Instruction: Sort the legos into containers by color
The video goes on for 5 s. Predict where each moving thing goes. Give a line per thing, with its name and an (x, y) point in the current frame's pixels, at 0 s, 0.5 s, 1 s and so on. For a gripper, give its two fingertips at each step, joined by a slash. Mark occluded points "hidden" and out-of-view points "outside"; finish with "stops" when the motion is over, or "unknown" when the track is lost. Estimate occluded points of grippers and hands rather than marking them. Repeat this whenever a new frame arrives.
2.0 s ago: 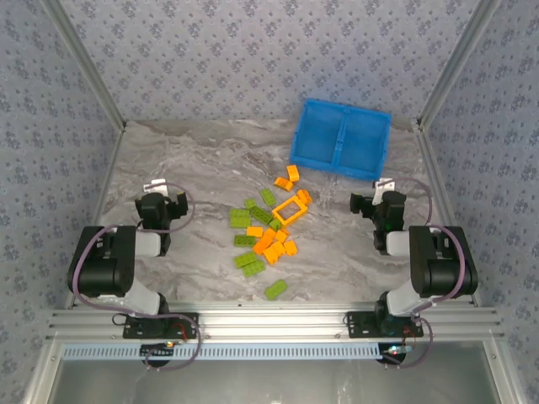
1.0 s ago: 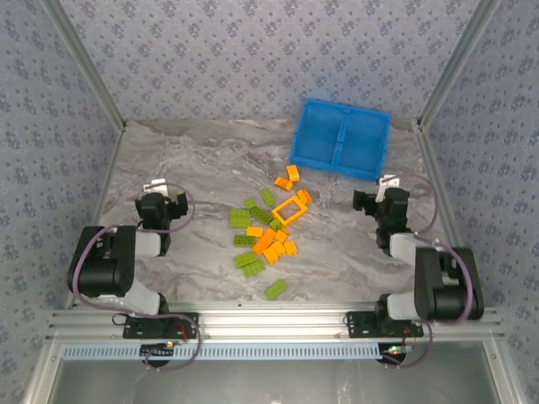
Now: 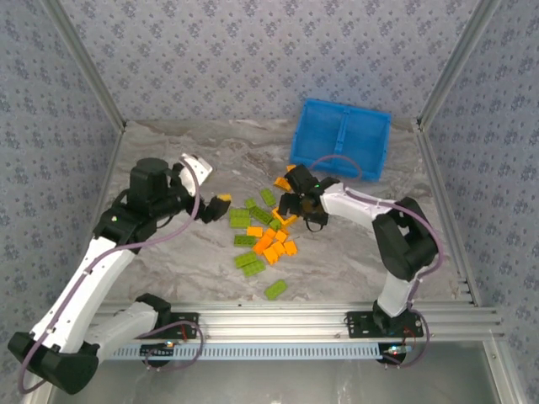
orange window frame lego: (289, 210) (290, 215) (298, 211) (324, 173) (360, 149) (355, 153) stops
orange curved lego: hidden hidden hidden (304, 197) (304, 197) (304, 197) (304, 197) (303, 199) (313, 192) hidden (353, 153)
small green square lego: (275, 225) (275, 231) (277, 236) stops
robot's left gripper: (203, 173)/(228, 196) (220, 208)/(235, 237) (216, 202)/(233, 232) (218, 203)/(234, 233) (219, 203)/(236, 234) (220, 203)/(236, 234) (220, 204)/(237, 234) (221, 203)/(237, 233) (219, 203)/(236, 232) (214, 200)/(232, 229) (211, 199)/(230, 229)
robot's right gripper: (287, 209)/(315, 217) (297, 213)/(302, 215) (306, 217)/(308, 217) (339, 163)/(340, 163) (373, 142)/(374, 142) (363, 139)/(374, 143) (313, 161)/(329, 161) (293, 197)/(307, 194) (304, 196)/(311, 195) (357, 143)/(363, 146) (353, 138)/(366, 145)

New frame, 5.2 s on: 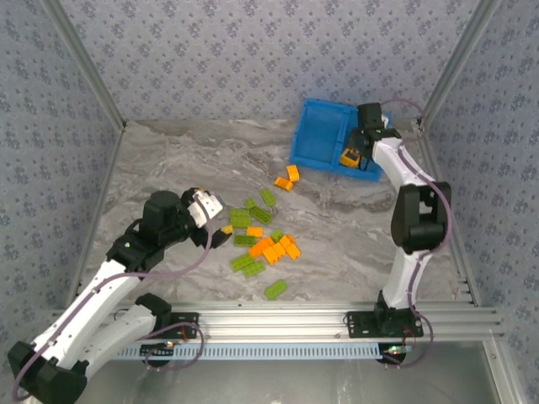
robot's left gripper: (209, 198)/(229, 225) (214, 191)/(243, 192) (253, 223)/(276, 214) (259, 220)/(275, 213) (266, 208)/(274, 205) (312, 130)/(320, 132) (304, 138)/(320, 143) (295, 113)/(318, 117) (220, 167)/(249, 172) (199, 198)/(232, 202) (204, 198)/(236, 202)
robot's right gripper: (354, 142)/(368, 149) (326, 175)/(353, 182) (329, 191)/(357, 199) (332, 194)/(362, 201) (335, 196)/(366, 204) (344, 195)/(374, 207) (344, 202)/(374, 214) (321, 204)/(351, 208) (267, 188)/(290, 178) (276, 180)/(289, 171) (274, 189)/(288, 181)

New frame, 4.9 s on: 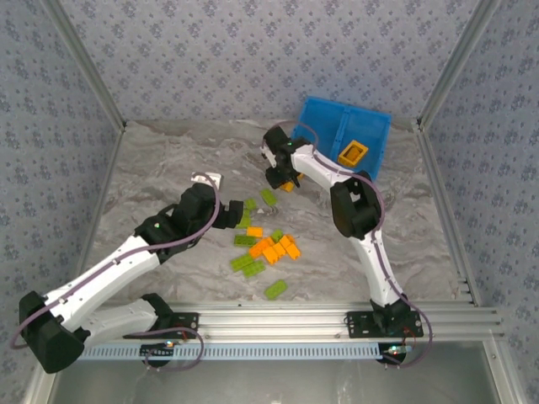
orange curved lego: (285, 185) (285, 192) hidden (350, 147) (350, 145) (349, 140) (348, 137) hidden hidden hidden (346, 139)
orange lego block: (296, 173) hidden (296, 170) (296, 170) (295, 170) (295, 171) (298, 170) (316, 165) (335, 159) (348, 156) hidden
robot's left gripper: (203, 198)/(236, 203) (204, 197)/(237, 201) (218, 195)/(247, 204) (226, 195)/(253, 208) (222, 194)/(250, 206) (225, 194)/(253, 205) (222, 199)/(248, 214) (223, 202)/(249, 218) stops
robot's right gripper: (276, 183)/(287, 176) (279, 193)/(286, 190) (320, 156)/(327, 156) (352, 137)/(362, 140) (346, 148)/(362, 153) (295, 158)/(321, 170) (288, 161)/(311, 173) (293, 167)/(307, 174) (310, 169)/(327, 175) (351, 141)/(366, 148) (343, 155)/(362, 162)

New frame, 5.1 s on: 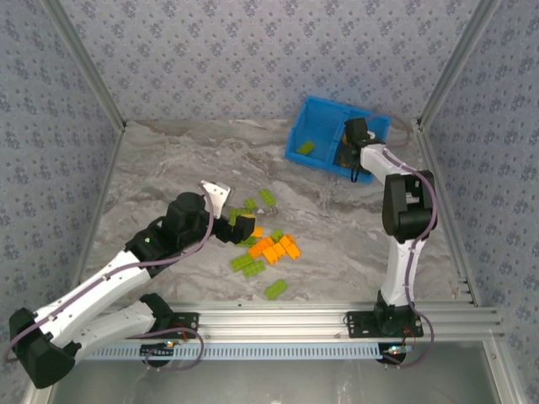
green lego brick: (268, 197) (268, 197) (268, 197) (268, 197) hidden hidden hidden hidden hidden (306, 146) (306, 146)
robot's left gripper: (226, 203)/(253, 217) (228, 199)/(257, 209) (250, 197)/(275, 194) (265, 199)/(283, 192) (262, 203)/(275, 198) (266, 202)/(271, 200) (317, 139)/(323, 140) (316, 142)/(324, 145) (312, 132)/(327, 135) (251, 134)/(271, 137) (213, 191)/(240, 195)
robot's right gripper: (344, 159)/(363, 165) (347, 155)/(370, 163) (323, 170)/(353, 178) (327, 189)/(358, 196) (330, 196)/(362, 203) (332, 198)/(364, 205) (340, 196)/(372, 206) (345, 200)/(377, 210) (342, 202)/(374, 212) (290, 225)/(320, 217) (272, 240)/(287, 230)

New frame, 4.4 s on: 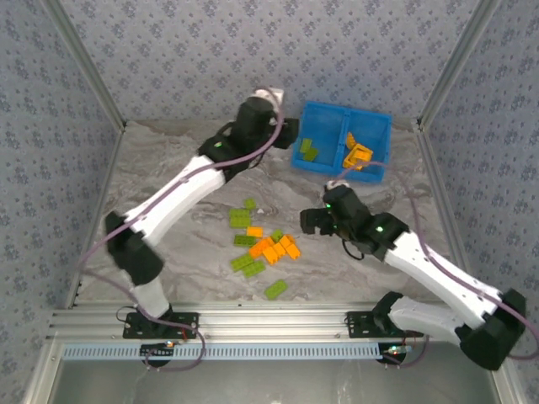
small green square lego: (277, 236) hidden hidden hidden hidden hidden hidden (323, 134) hidden hidden hidden
robot's left gripper: (275, 120)/(293, 123) (218, 186)/(243, 190) (210, 192)/(242, 195) (209, 191)/(241, 194) (209, 195)/(240, 199) (205, 201)/(237, 203) (231, 193)/(256, 193) (243, 201)/(258, 199) (248, 202)/(255, 201) (311, 124)/(319, 125) (315, 138)/(322, 140)
robot's right gripper: (307, 216)/(339, 214) (275, 237)/(291, 228) (271, 236)/(279, 230) (279, 204)/(286, 200) (312, 135)/(320, 135) (312, 134)/(326, 133) (322, 142)/(341, 143) (331, 181)/(364, 185) (331, 186)/(364, 190) (334, 190)/(366, 197) (340, 197)/(372, 203)

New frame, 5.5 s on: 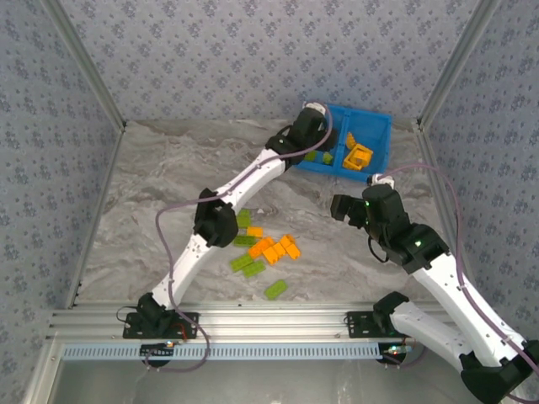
orange rounded lego: (286, 241) hidden hidden hidden hidden hidden (365, 143) (368, 139) stops
small orange lego brick: (270, 256) (270, 256) (270, 256) (261, 264) stops
flat green lego plate: (253, 268) (253, 268) (253, 268) (245, 277) stops
robot's left gripper: (308, 128)/(330, 132) (254, 134)/(284, 139) (227, 189)/(257, 195) (225, 193)/(255, 198) (229, 190)/(259, 197) (230, 196)/(258, 205) (225, 200)/(254, 208) (231, 198)/(259, 207) (239, 204)/(266, 215) (239, 211)/(265, 222) (241, 204)/(267, 216)
robot's right gripper: (339, 200)/(372, 206) (292, 240)/(321, 232) (282, 243)/(299, 237) (289, 236)/(300, 234) (331, 178)/(342, 180) (363, 129)/(374, 133) (361, 131)/(377, 137) (328, 190)/(349, 192) (289, 253)/(310, 243) (293, 250)/(301, 245) (322, 194)/(333, 194)

